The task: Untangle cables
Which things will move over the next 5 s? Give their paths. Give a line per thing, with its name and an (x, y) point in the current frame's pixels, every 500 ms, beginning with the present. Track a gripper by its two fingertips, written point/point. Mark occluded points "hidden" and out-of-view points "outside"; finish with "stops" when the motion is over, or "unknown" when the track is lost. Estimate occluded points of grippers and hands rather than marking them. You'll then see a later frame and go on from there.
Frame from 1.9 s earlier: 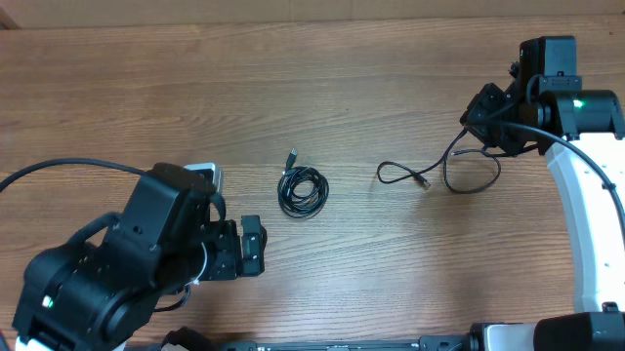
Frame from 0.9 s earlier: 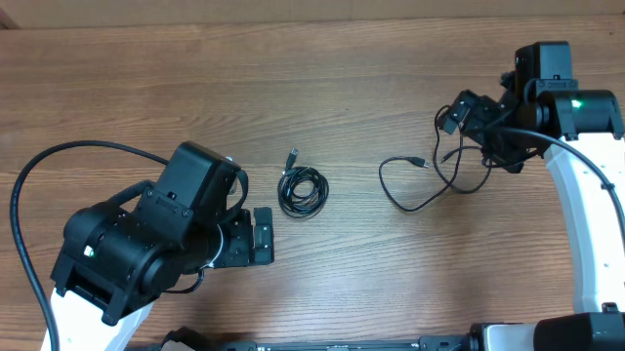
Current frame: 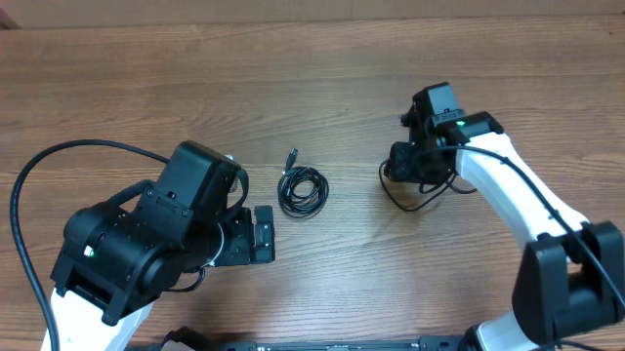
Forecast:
loose black cable: (441, 167) (440, 166) (439, 165) (437, 166) (436, 161) (438, 160) (439, 159) (440, 155) (454, 78) (500, 75) (506, 90)
robot's right gripper: (388, 175)/(405, 176) (377, 183)/(388, 182) (380, 186)/(389, 186) (386, 193)/(387, 193) (377, 143)/(377, 143) (442, 54)/(455, 60) (452, 115)/(480, 127) (449, 146)/(449, 146) outside outside (541, 27)/(541, 27)

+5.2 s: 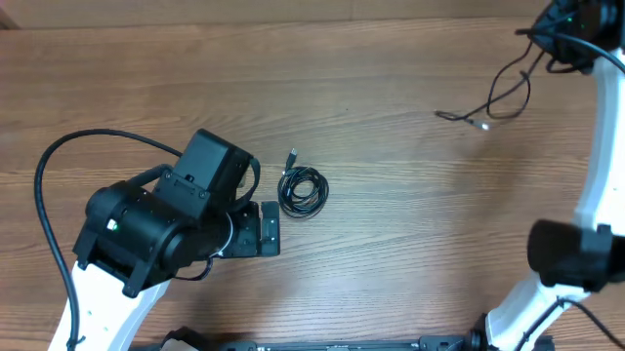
loose black cable: (502, 93) (535, 123) (483, 61) (478, 55) (473, 49) stops
robot's right gripper: (552, 43)/(552, 43) (578, 47)/(578, 47) outside (511, 20)/(553, 53) (476, 52)/(520, 78) (448, 72)/(475, 88) (434, 79)/(451, 91) (431, 73)/(431, 73) (442, 39)/(444, 44) (482, 43)/(500, 79) (557, 18)/(578, 60)

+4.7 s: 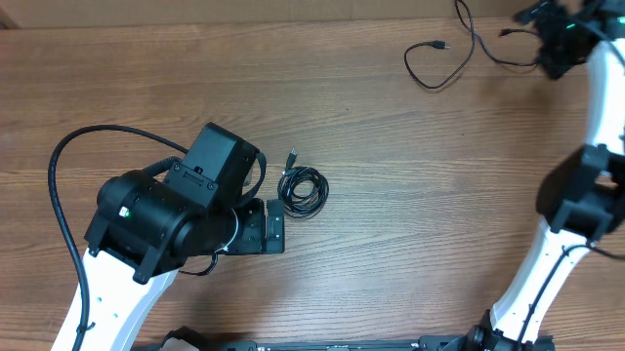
robot's right gripper: (523, 16)/(543, 54) (557, 28)/(581, 69) (504, 26)/(537, 56) (463, 62)/(483, 75) (441, 78)/(455, 89) (441, 85)/(447, 91) (428, 82)/(435, 88) (434, 83)/(440, 88) (434, 73)/(434, 73) (428, 64)/(442, 79) (497, 59)/(515, 84)

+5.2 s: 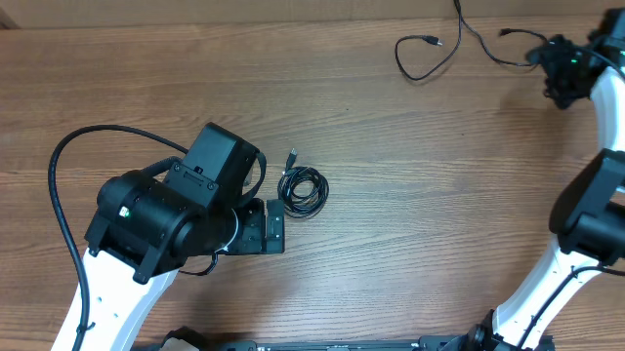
robot's left gripper: (218, 234)/(279, 231) (218, 234)/(279, 231) (217, 234)/(278, 231) (217, 233)/(278, 231) (216, 233)/(278, 230) (206, 228)/(268, 225) (202, 227)/(265, 222) (189, 225)/(251, 211) (160, 224)/(220, 198) stops
robot's right gripper: (531, 58)/(550, 88) (520, 68)/(545, 94) (527, 66)/(552, 88) (525, 62)/(549, 82) (505, 64)/(525, 82) (519, 61)/(544, 84) (475, 92)/(504, 114) (402, 142)/(436, 150) (327, 170)/(376, 161) (312, 170)/(351, 172) (314, 186)/(332, 189)

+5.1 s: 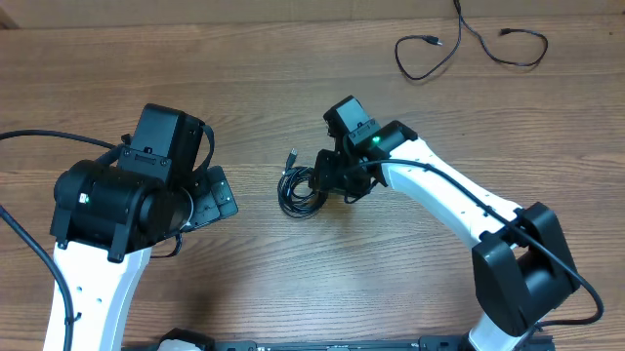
coiled black cable: (303, 190) (303, 190) (303, 190) (303, 190) (302, 190) (302, 185) (300, 176) (290, 177) (290, 177) (304, 174) (298, 173)
robot's right gripper: (313, 185)/(329, 188) (314, 184)/(326, 187) (311, 183)/(321, 185) (314, 187)/(325, 189) (316, 189)/(319, 189) (313, 179)/(313, 179) (308, 162)/(308, 162) (296, 159)/(296, 159) (283, 153)/(283, 153) stops

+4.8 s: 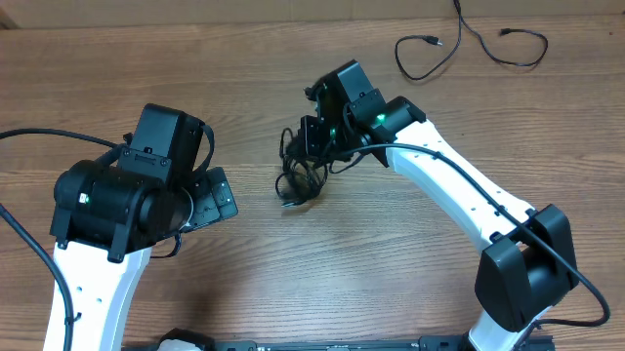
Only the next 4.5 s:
coiled black cable: (300, 174) (296, 173) (285, 179) (283, 182) (285, 181) (284, 178) stops
robot's right gripper: (289, 152)/(289, 152) (282, 149)/(282, 149) (271, 151)/(271, 151) (282, 156)/(282, 156) (285, 154)/(285, 154) (292, 152)/(292, 152) (278, 152)/(280, 152) (289, 160)/(308, 163) (291, 163)/(317, 165) (285, 180)/(312, 177)

